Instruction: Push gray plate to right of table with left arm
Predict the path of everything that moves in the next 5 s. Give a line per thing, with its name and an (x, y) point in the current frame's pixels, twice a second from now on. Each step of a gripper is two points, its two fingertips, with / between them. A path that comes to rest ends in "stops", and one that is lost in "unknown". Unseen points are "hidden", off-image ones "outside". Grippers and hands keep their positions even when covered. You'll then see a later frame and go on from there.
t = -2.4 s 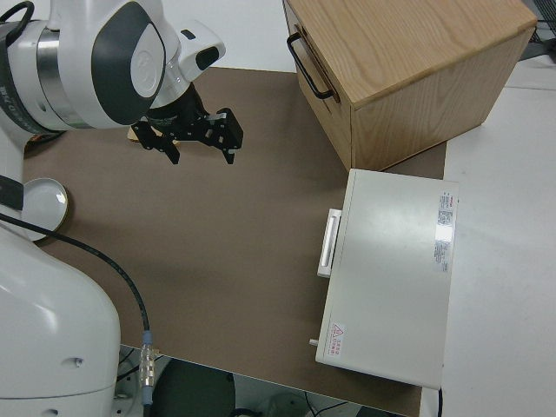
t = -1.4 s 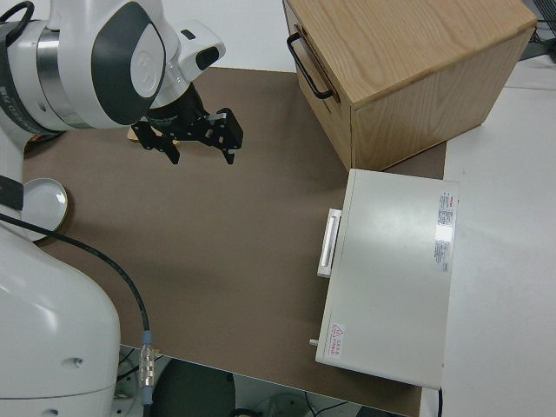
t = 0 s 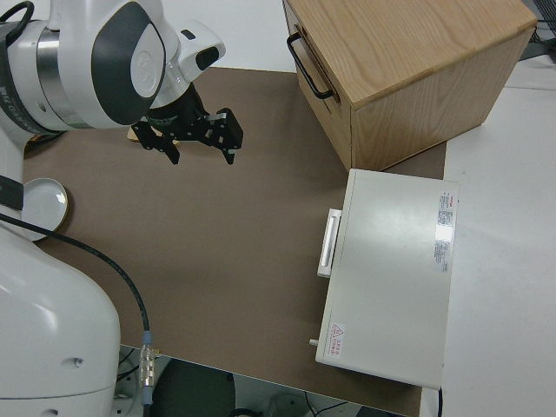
gray plate: (38, 209) (38, 209) (38, 209) (38, 209) (38, 209) (38, 209) (38, 209) (39, 210) (40, 211) (46, 212) (53, 215)
left gripper: outside outside outside outside (10, 200)/(5, 203) (15, 205)/(9, 209) (21, 210)/(13, 213) (23, 211)/(16, 214) (21, 210)/(17, 214) (25, 211)/(22, 215) (32, 213)/(30, 217)

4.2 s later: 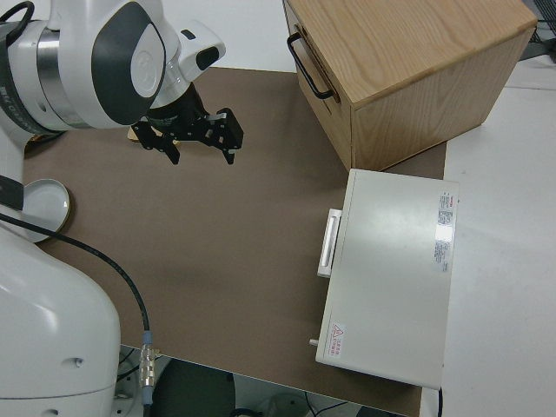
gray plate: (41, 211) (49, 213) (56, 216) (68, 218) (87, 220) (106, 223) (127, 227) (149, 232) (169, 237) (186, 242) (195, 244)
left gripper: (20, 210)/(17, 214) (28, 212)/(25, 216) (36, 214)/(33, 218) (47, 216)/(44, 221) (65, 219)/(62, 224) (83, 222)/(80, 226) (103, 226)/(100, 231) (124, 232)/(121, 237) (142, 238)/(140, 243) (159, 243)/(156, 248) (167, 246)/(165, 252)

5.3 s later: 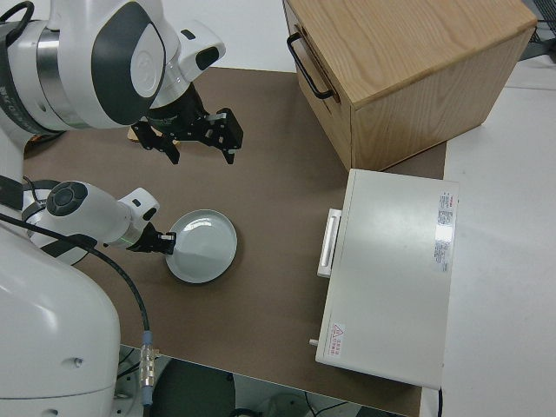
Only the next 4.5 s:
left gripper: (173, 248)/(170, 254) (174, 243)/(171, 249) (175, 237)/(172, 244) (166, 229)/(161, 236) (117, 212)/(106, 215) (69, 194)/(51, 194) (33, 182)/(10, 179) outside outside outside

